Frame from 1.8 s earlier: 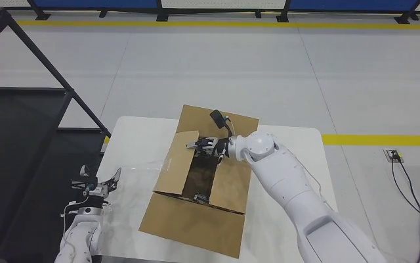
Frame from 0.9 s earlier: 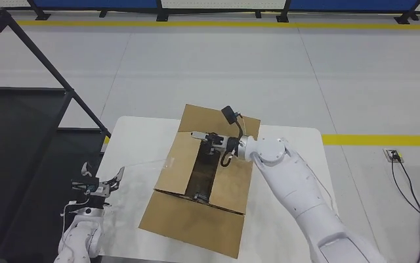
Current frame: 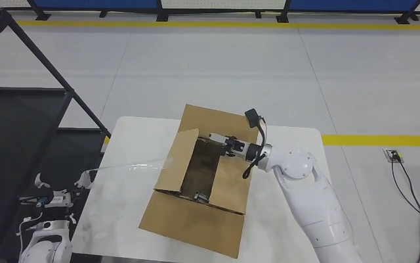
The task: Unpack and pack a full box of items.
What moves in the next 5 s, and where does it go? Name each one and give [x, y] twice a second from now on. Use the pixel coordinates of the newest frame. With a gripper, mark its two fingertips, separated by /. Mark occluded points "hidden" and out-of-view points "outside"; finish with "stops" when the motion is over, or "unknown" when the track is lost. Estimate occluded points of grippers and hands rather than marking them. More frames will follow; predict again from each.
cardboard box: [202, 179] [202, 179] [202, 179] [202, 179] [202, 179] [202, 179] [202, 179] [204, 175] [206, 170] [209, 165] [208, 170]
clear packing tape: [131, 166] [169, 162] [169, 162] [169, 162] [169, 162] [169, 162] [164, 167] hidden hidden hidden hidden
robot's left gripper: [38, 174]/[87, 172] [32, 176]/[82, 173] [93, 182]/[127, 204] [116, 195]/[142, 224] [94, 183]/[127, 200] [55, 183]/[99, 180] [86, 177]/[124, 190] [129, 192]/[153, 226] [130, 183]/[157, 220] [127, 157]/[164, 182] [135, 154]/[170, 178]
robot's right gripper: [211, 135]/[220, 146] [212, 135]/[221, 146] [221, 132]/[227, 145] [222, 131]/[226, 144] [224, 131]/[227, 144] [222, 130]/[226, 143] [222, 128]/[226, 142] [249, 117]/[245, 132] [273, 109]/[266, 128] [258, 112]/[256, 133] [258, 113]/[248, 130]

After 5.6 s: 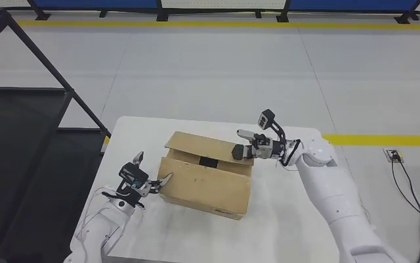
clear packing tape: hidden hidden [163, 178] [163, 178] [163, 178] [162, 175] [161, 167] [158, 158] [149, 156] [130, 150] [100, 139]
robot's left gripper: [139, 150]/[174, 175] [143, 147]/[176, 172] [87, 142]/[129, 151] [79, 152]/[122, 157] [106, 159]/[142, 176] [125, 157]/[155, 178] [126, 147]/[157, 163] [108, 145]/[144, 156] [90, 145]/[129, 145] [77, 143]/[116, 137] [68, 140]/[108, 134]
robot's right gripper: [239, 130]/[233, 153] [229, 144]/[227, 167] [227, 150]/[227, 167] [226, 149]/[226, 167] [228, 148]/[229, 168] [228, 147]/[229, 167] [227, 147]/[229, 167] [227, 146]/[229, 167] [228, 146]/[230, 167] [229, 146]/[230, 168] [232, 148]/[233, 170]

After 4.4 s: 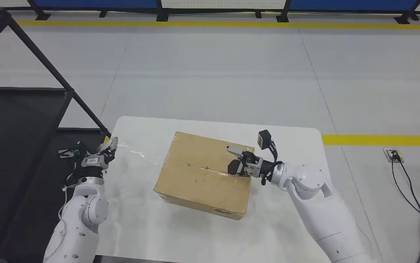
clear packing tape: [136, 152] [102, 140] [97, 135] [102, 131] [126, 132] [170, 137] [215, 141] [218, 146] [217, 141] [224, 149] [211, 166]
robot's left gripper: [80, 143]/[118, 138] [69, 141]/[109, 134] [64, 136]/[106, 129] [67, 128]/[111, 123] [88, 119]/[135, 121] [133, 110]/[180, 124] [178, 112]/[221, 136] [184, 114]/[225, 140] [181, 108]/[223, 131] [193, 106]/[233, 132] [214, 112]/[248, 141]
robot's right gripper: [228, 146]/[230, 168] [232, 147]/[233, 169] [235, 146]/[233, 166] [236, 148]/[234, 168] [238, 146]/[235, 166] [248, 148]/[242, 166] [264, 151]/[253, 169] [265, 151]/[254, 169] [261, 156]/[251, 171] [251, 157]/[247, 175] [261, 158]/[252, 175]

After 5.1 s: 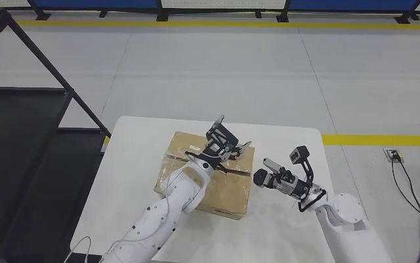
robot's left gripper: [218, 114]/[252, 144] [236, 121]/[265, 153] [215, 99]/[255, 130] [100, 126]/[153, 139] [110, 130]/[159, 144] [110, 130]/[159, 144] [110, 130]/[159, 144] [110, 130]/[159, 144] [110, 130]/[159, 144] [110, 130]/[159, 144] [127, 138]/[165, 156]
robot's right gripper: [266, 159]/[255, 176] [288, 169]/[268, 182] [285, 188]/[266, 188] [270, 194]/[261, 185] [238, 212]/[256, 187] [226, 212]/[264, 188] [233, 195]/[253, 185] [239, 188]/[248, 184] [243, 181]/[243, 181] [233, 195]/[246, 188] [231, 199]/[244, 193]

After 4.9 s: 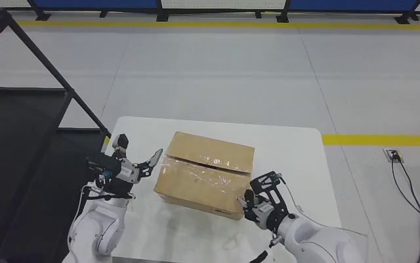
robot's left gripper: [119, 134]/[163, 151] [132, 139]/[168, 158] [126, 138]/[162, 153] [121, 150]/[154, 164] [122, 154]/[158, 164] [124, 160]/[161, 166] [136, 161]/[172, 172] [132, 161]/[168, 171] [126, 158]/[163, 166] [123, 157]/[160, 164] [124, 156]/[160, 163]
robot's right gripper: [235, 199]/[246, 194] [224, 204]/[256, 190] [219, 199]/[253, 187] [221, 196]/[257, 188] [225, 198]/[264, 191] [227, 199]/[265, 191] [226, 192]/[263, 190] [236, 186]/[257, 188] [243, 185]/[258, 188] [250, 184]/[250, 184] [248, 184]/[249, 184]

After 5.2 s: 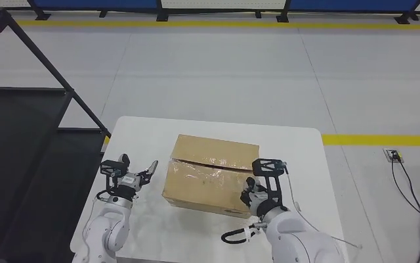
clear packing tape: [209, 176] [200, 173] [200, 176] [201, 178] [202, 177] [203, 175] [205, 175] [206, 175] [205, 174] stops
robot's left gripper: [122, 155]/[159, 162] [119, 156]/[155, 163] [121, 157]/[157, 164] [110, 154]/[147, 159] [122, 150]/[159, 164] [148, 144]/[182, 164] [149, 143]/[183, 162] [149, 144]/[182, 162] [141, 145]/[174, 161] [146, 153]/[176, 175] [148, 157]/[176, 179]
robot's right gripper: [244, 182]/[244, 182] [225, 170]/[226, 170] [206, 172]/[206, 172] [201, 179]/[201, 179] [209, 177]/[209, 177] [208, 176]/[208, 176] [200, 177]/[200, 177] [193, 180]/[193, 180] [200, 169]/[200, 169] [194, 163]/[195, 163] [188, 165]/[189, 164]

